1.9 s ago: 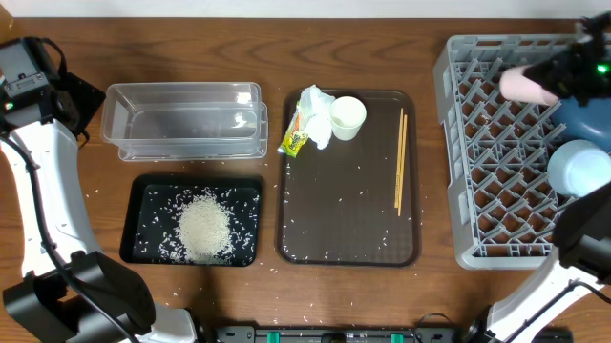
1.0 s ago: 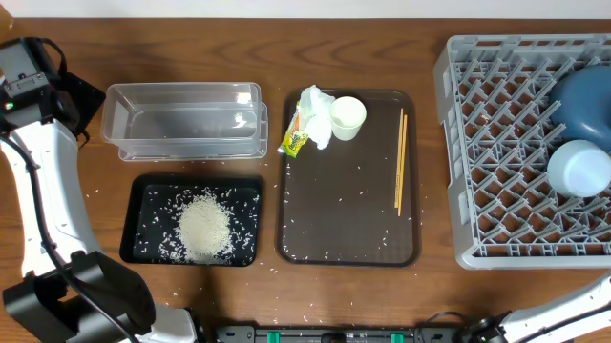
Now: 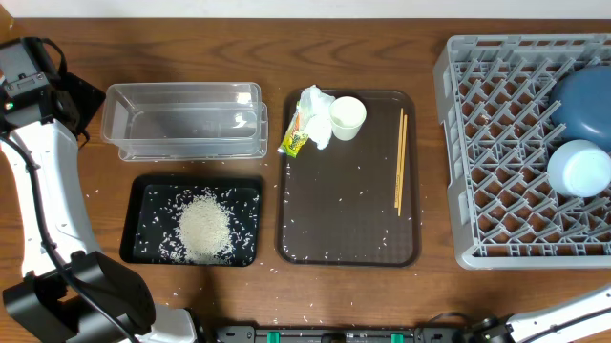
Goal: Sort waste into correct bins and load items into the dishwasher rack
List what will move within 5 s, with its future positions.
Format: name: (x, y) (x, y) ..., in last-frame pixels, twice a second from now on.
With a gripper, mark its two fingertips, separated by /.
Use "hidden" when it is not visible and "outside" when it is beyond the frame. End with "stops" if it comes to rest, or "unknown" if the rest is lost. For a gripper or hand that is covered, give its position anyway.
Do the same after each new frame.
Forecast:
pink cup: hidden (609, 125) hidden hidden hidden hidden (609, 179) stops

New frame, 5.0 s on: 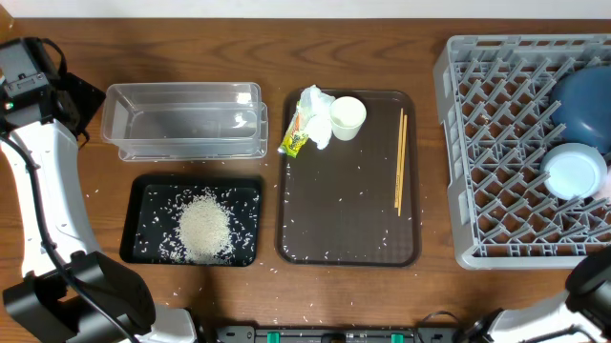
white cup: (347, 117) (347, 117) (347, 117) (347, 117) (347, 117) (347, 117) (347, 117) (388, 104) (439, 87) (492, 74) (517, 87)
robot's right gripper: outside (596, 92)/(598, 95) (427, 64)/(453, 67) (333, 94)/(355, 87) (317, 112)/(334, 104) (325, 118)/(335, 114) (328, 120)/(333, 118) (334, 124)/(334, 124) (389, 74)/(389, 74) (492, 62)/(492, 62) (523, 78)/(523, 78)

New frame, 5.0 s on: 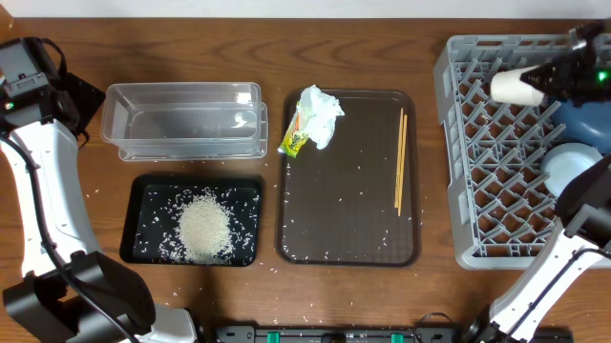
white cup: (517, 87) (515, 86) (514, 86) (525, 91) (527, 105) stops
robot's right gripper: (523, 78)/(523, 78) (529, 80)/(529, 80) (529, 79)/(529, 79) (541, 95)/(543, 99) (581, 95)/(587, 106) (556, 62)/(559, 64) (536, 94)/(537, 94) (537, 111)/(537, 111) (550, 80)/(550, 80) (539, 89)/(539, 89) (538, 94)/(538, 94)

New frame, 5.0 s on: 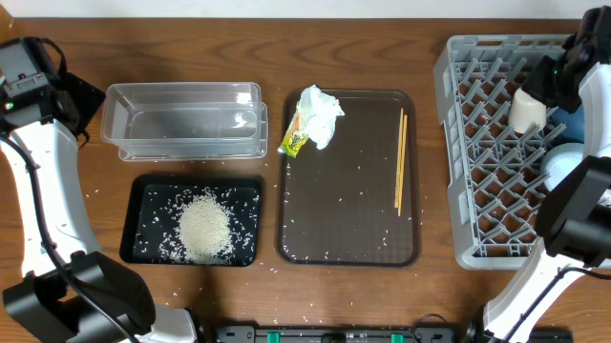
wooden chopstick: (399, 158) (399, 158) (399, 158) (399, 158) (399, 158) (399, 158) (398, 158) (395, 157) (389, 151) (431, 107) (473, 83)
robot's right gripper: (538, 94)/(538, 94) (550, 102)/(550, 102) (508, 45)/(533, 55) (383, 85)/(430, 86) (383, 108)/(399, 111) (382, 134)/(400, 137) (383, 137)/(401, 140) (383, 141)/(400, 143) (390, 141)/(390, 141) (425, 78)/(425, 78) (492, 59)/(492, 59)

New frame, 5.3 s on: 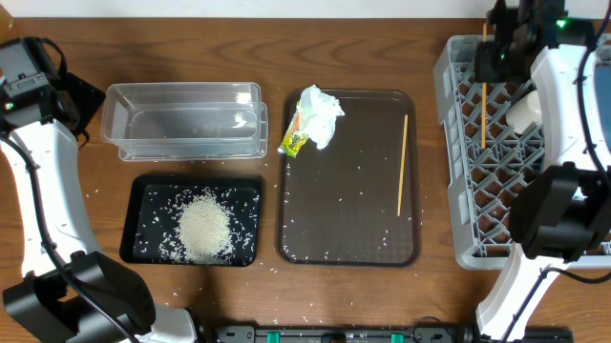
wooden chopstick: (402, 166) (402, 166) (402, 166) (402, 166) (402, 166) (402, 166) (402, 166) (401, 166) (397, 165) (376, 163) (360, 161)
robot's right gripper: (483, 71)/(483, 71) (458, 87)/(482, 87) (433, 94)/(462, 97) (359, 117)/(390, 115) (339, 123)/(381, 116) (363, 144)/(403, 145) (379, 150)/(411, 153) (378, 151)/(406, 153) (380, 155)/(404, 158) (392, 142)/(392, 142) (381, 115)/(397, 119)

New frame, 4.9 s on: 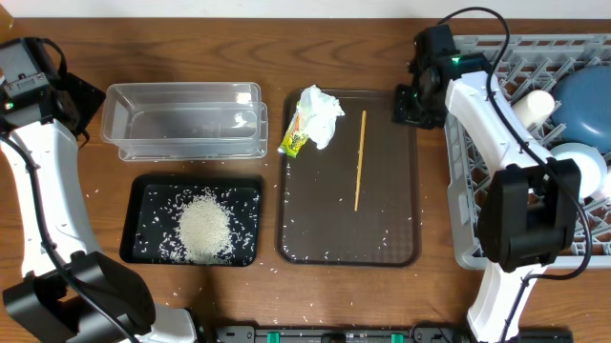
wooden chopstick: (360, 161) (360, 161) (361, 161) (366, 162) (395, 148) (455, 110) (477, 95) hidden hidden hidden hidden
robot's right gripper: (389, 117)/(405, 120) (349, 137)/(366, 138) (356, 148)/(372, 149) (365, 147)/(365, 147) (394, 117)/(394, 117) (474, 75)/(474, 75) (467, 89)/(474, 89) (447, 96)/(467, 97) (383, 74)/(409, 75) (333, 91)/(367, 86) (431, 43)/(471, 52)

